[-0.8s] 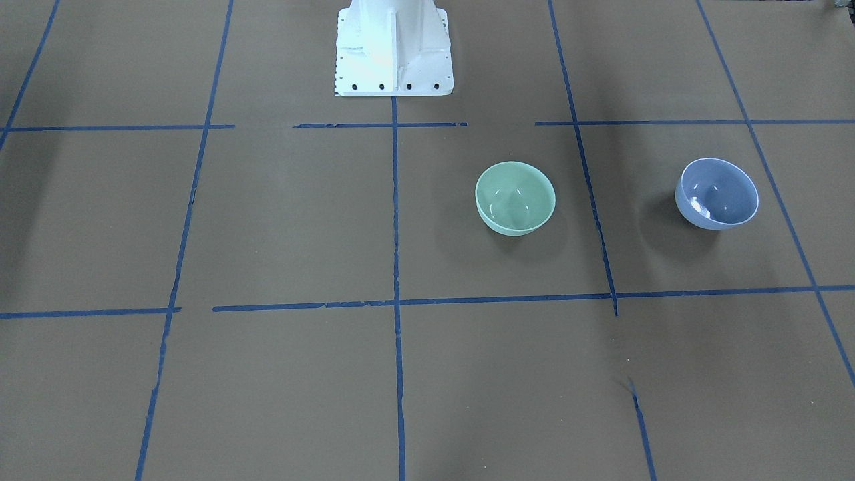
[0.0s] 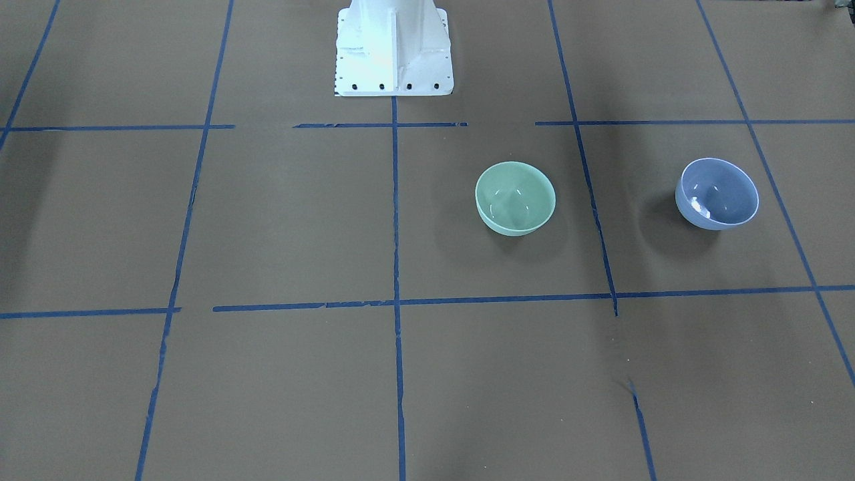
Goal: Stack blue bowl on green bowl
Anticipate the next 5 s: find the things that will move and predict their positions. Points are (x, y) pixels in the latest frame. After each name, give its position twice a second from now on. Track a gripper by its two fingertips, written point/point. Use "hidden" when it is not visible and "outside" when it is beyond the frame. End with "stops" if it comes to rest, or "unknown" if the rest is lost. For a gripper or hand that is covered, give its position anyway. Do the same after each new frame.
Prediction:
blue bowl: (716, 194) (716, 194) (716, 194) (716, 194) (716, 194) (717, 197) (710, 193) (699, 182) (687, 171) (631, 176) (548, 191)
robot's left gripper: outside outside outside/(811, 177) (800, 194)/(759, 195) (783, 197)/(744, 199) (760, 200)/(745, 200) (740, 195)/(738, 195) (728, 185)/(726, 185) (723, 164)/(721, 164) (653, 170)/(652, 170) (581, 180)/(579, 181)

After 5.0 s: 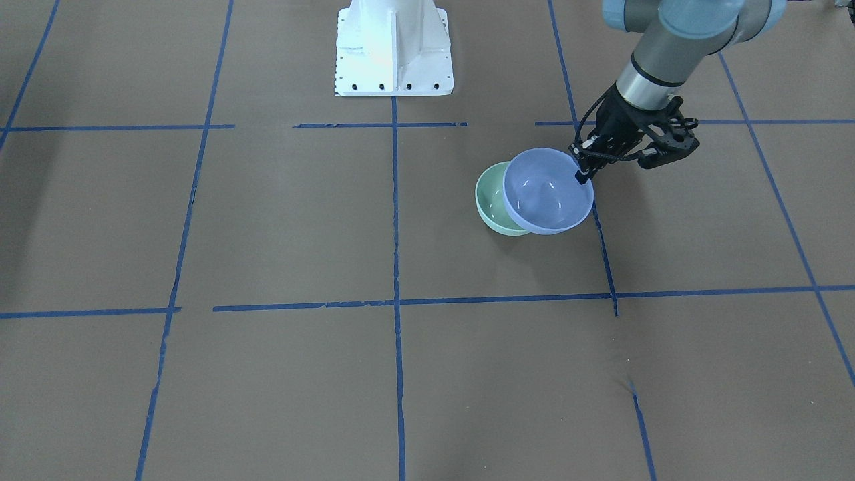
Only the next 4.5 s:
blue bowl: (548, 191) (536, 192) (525, 192) (517, 193) stops
robot's left gripper: (581, 180)/(579, 181) (556, 178)/(554, 179) (548, 176)/(546, 176) (549, 183)/(547, 184) (558, 181)/(540, 187) (618, 182)/(577, 192) (798, 179)/(745, 180) outside outside outside

